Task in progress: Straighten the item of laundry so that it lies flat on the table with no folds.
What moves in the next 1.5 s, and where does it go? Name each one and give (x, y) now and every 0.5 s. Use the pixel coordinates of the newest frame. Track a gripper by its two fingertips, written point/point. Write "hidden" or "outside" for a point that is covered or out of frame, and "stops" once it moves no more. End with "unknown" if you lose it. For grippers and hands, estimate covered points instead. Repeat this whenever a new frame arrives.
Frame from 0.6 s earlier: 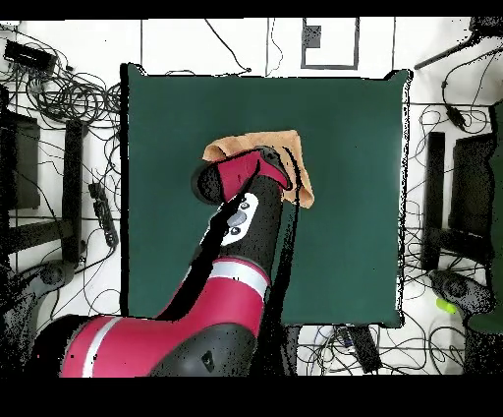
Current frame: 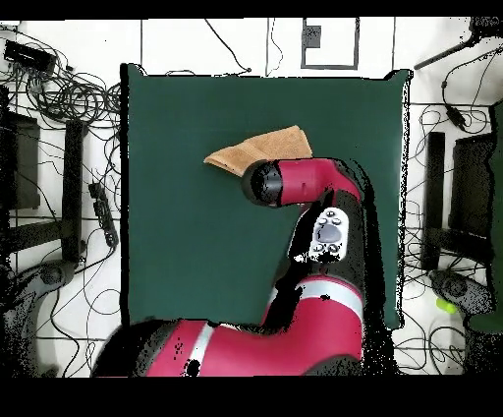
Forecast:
gripper: (294, 174)/(308, 181) (296, 176)/(310, 184) (279, 177)/(292, 184) (280, 164)/(293, 170)

